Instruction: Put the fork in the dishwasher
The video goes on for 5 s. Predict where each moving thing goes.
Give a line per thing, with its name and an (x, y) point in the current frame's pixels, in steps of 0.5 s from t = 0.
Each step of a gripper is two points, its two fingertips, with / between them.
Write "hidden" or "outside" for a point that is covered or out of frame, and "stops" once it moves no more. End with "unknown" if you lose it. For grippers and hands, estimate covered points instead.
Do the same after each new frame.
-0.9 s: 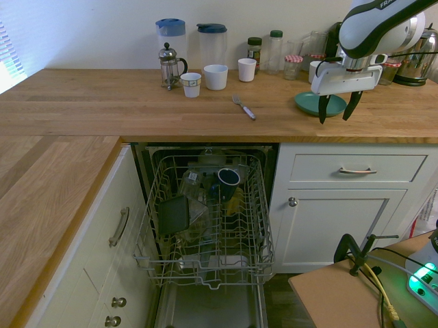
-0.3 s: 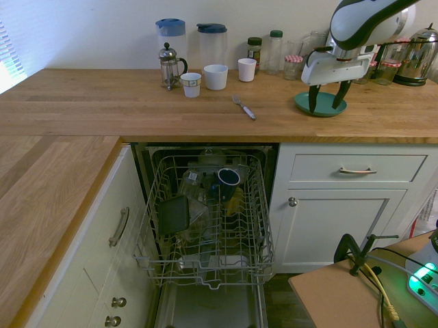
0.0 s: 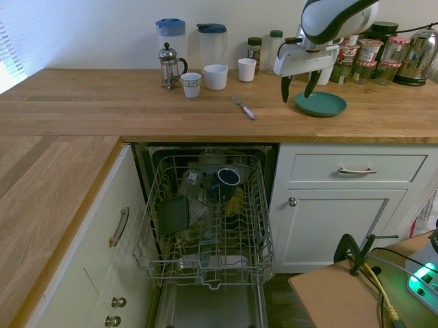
white-handled fork: (244, 108) (244, 108) (244, 108) (244, 108) (244, 108) (244, 108) (247, 107) (252, 103) (260, 94) (261, 103) (262, 113)
robot gripper: (285, 102)/(306, 98) (247, 103)/(266, 99) (237, 107)/(257, 102) (237, 110)/(256, 105) (237, 112)/(255, 108) (240, 111)/(253, 108) (245, 109)/(250, 108) (250, 105)/(255, 104) (258, 95)/(263, 94) (259, 105)/(264, 104) (260, 114)/(266, 113)

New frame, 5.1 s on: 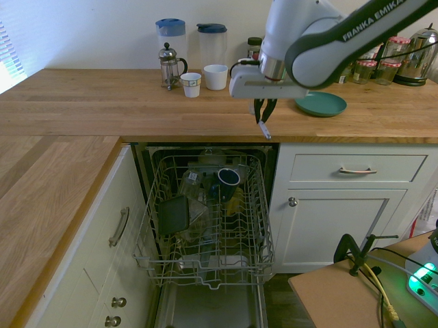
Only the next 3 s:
white-handled fork: (260, 122) (248, 179) (240, 205) (237, 222) (236, 230) (231, 236) (227, 241)
robot gripper: (258, 124)/(263, 123) (245, 179)/(251, 178) (238, 205)/(243, 204) (234, 221)/(240, 220) (233, 228)/(241, 227) (228, 220)/(243, 220) (224, 214)/(245, 215)

